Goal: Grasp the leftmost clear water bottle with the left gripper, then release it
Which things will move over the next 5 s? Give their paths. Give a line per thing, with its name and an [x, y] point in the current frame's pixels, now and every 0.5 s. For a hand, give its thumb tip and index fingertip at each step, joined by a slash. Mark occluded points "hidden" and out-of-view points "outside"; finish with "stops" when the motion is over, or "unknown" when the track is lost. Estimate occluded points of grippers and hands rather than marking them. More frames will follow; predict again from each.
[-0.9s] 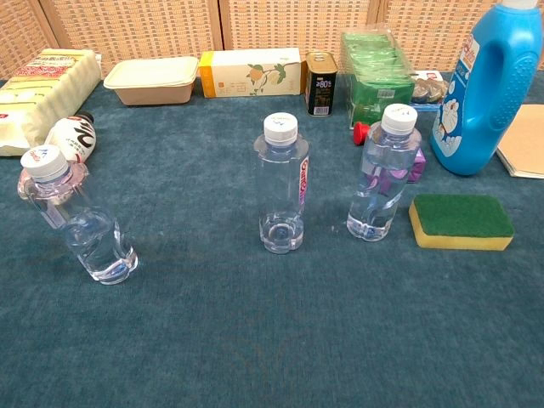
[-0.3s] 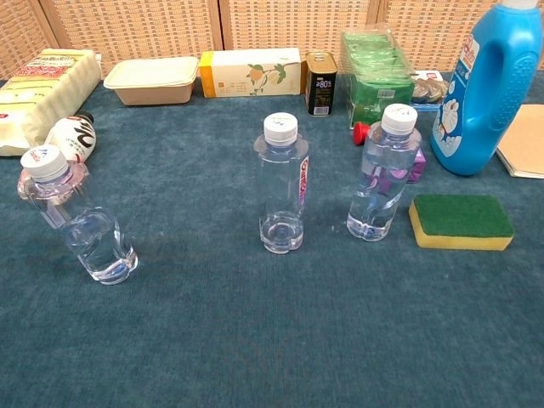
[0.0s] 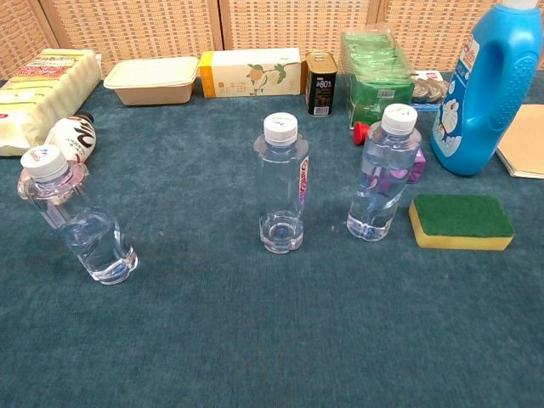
clear water bottle with white cap: [82, 218] [82, 218] [82, 218] [82, 216] [89, 206] [138, 196] [180, 195] [191, 197] stops
left robot hand: outside outside [54, 252]/[81, 145] [92, 239]/[108, 190] [123, 225]/[132, 210] [170, 218]/[176, 205] [210, 217]/[213, 205] [222, 218]/[224, 207] [224, 219]/[225, 208] [224, 218]/[225, 207] [221, 217]/[234, 176]

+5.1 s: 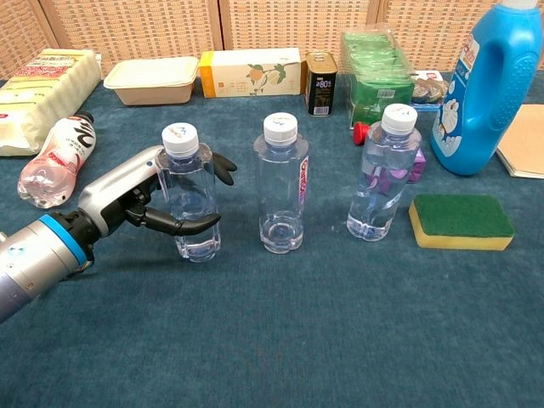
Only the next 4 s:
left robot hand: [220, 217]/[236, 168] [219, 218]/[235, 160] [217, 221]/[231, 144] [212, 226]/[225, 138] [202, 230]/[216, 132] [186, 230]/[204, 125] [184, 235]/[206, 131] [180, 244]/[207, 139] [152, 237]/[183, 125]

